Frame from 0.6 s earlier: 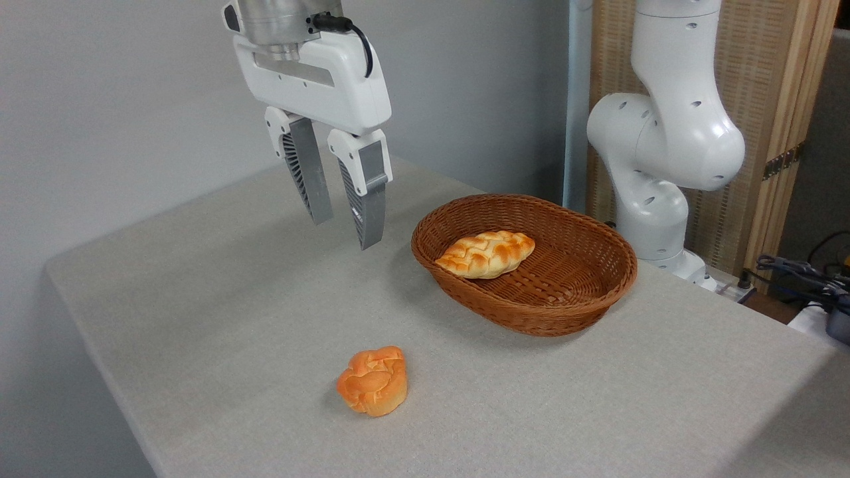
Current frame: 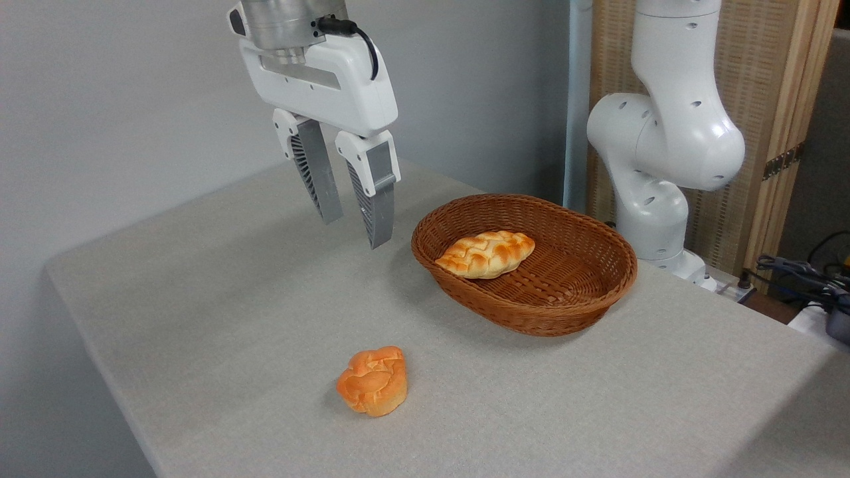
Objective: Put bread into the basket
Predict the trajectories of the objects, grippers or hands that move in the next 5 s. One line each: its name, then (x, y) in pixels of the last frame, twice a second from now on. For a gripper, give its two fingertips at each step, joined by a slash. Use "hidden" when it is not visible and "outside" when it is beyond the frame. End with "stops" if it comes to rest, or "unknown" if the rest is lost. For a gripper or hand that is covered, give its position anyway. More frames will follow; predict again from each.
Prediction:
white gripper with gray fingers: (333, 220)/(380, 246) (333, 220)/(380, 246) (333, 220)/(380, 246) (333, 222)/(380, 248) (333, 232)/(381, 259) (343, 303)/(390, 332) (355, 336)/(398, 366) (357, 355)/(399, 386) (358, 361)/(399, 391) (357, 365)/(397, 394) (363, 366)/(384, 382)

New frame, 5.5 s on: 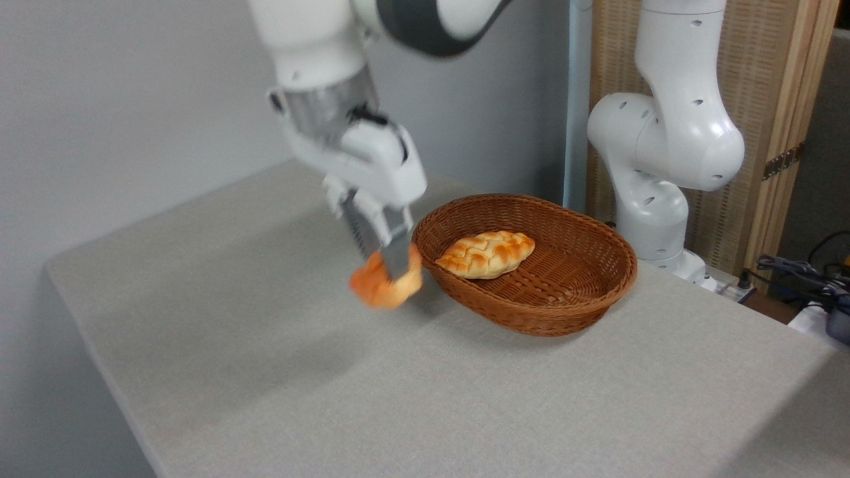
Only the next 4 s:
round orange bread roll: (386, 276) (498, 224) (521, 251) (529, 266) (532, 276) stops
white gripper with gray fingers: (376, 263)/(400, 278) (489, 216)/(507, 228) (511, 243)/(529, 255) (523, 260)/(541, 272) (493, 247)/(525, 267) (427, 231)/(464, 255) (349, 221)/(391, 248) (338, 221)/(381, 251) (344, 224)/(388, 255)

